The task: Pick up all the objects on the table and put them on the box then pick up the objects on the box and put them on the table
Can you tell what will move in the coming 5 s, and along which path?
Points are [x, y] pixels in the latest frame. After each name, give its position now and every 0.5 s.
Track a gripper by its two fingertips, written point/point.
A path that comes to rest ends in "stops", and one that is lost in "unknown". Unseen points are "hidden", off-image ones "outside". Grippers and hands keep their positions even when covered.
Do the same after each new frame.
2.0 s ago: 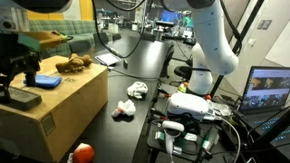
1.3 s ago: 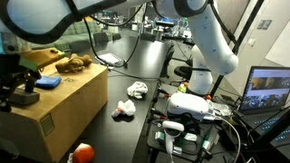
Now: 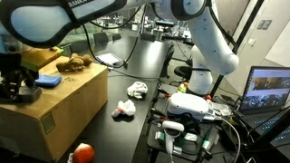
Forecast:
dark gray whiteboard eraser: [19, 93] [45, 87] [71, 81] [96, 88] [116, 118] [111, 136] [104, 139] [104, 145] stops
gripper: [31, 91]/[19, 100] [43, 80]/[33, 88] [75, 66]/[68, 72] [107, 84]/[103, 89] [123, 115]/[123, 121] [117, 134]/[116, 142] [110, 135]/[108, 144] [105, 129]/[101, 143] [93, 138]/[90, 154] [86, 146]/outside [85, 147]/outside

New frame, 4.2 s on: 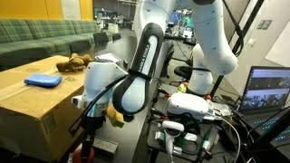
red plush radish with green leaves: [82, 156] [82, 156] [82, 156] [83, 155] [84, 154] [84, 145] [73, 112] [58, 83] [41, 79] [30, 86] [26, 90]
gripper: [89, 142]/[85, 160] [85, 147]/outside [85, 145]/outside [84, 146]/[81, 158] [83, 152]/[82, 156] [80, 137]/[79, 140] [72, 104]/[70, 107] [62, 71]/[59, 72] [45, 60]/[41, 61] [40, 77]/[36, 78] [37, 80]/[32, 81]

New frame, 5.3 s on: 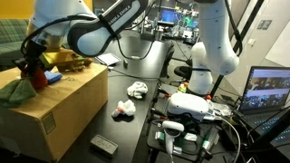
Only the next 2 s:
gripper: [35, 77]/[30, 79] [44, 75]/[27, 79] [47, 62]/[21, 67] [62, 48]/[41, 53] [100, 45]/[91, 51]

